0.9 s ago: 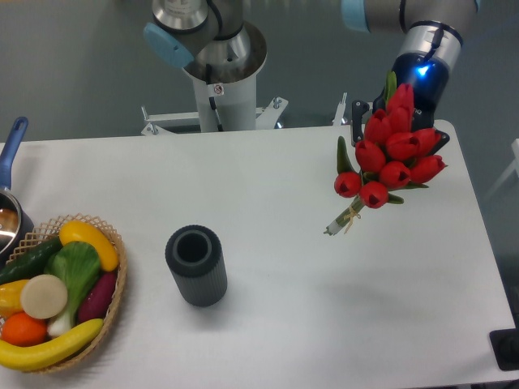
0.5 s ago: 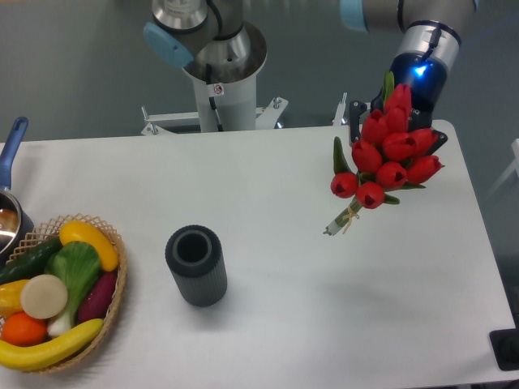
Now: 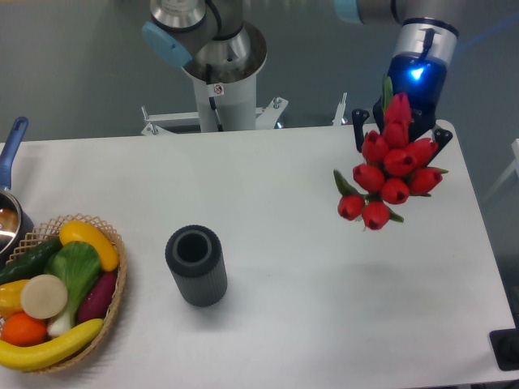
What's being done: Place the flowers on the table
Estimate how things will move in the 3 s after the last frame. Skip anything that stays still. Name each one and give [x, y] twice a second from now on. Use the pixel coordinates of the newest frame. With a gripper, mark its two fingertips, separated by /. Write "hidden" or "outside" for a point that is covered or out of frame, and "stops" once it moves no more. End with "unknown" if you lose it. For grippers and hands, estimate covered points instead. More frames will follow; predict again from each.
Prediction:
red tulip bouquet: [388, 168] [363, 203] [342, 237] [338, 257] [351, 278] [366, 291] [359, 288]
gripper: [397, 190]/[370, 183] [385, 202]/[360, 198] [366, 231]/[346, 225] [358, 251]/[341, 243] [353, 264]/[332, 252] [377, 256]/[335, 238] [410, 209]/[359, 194]

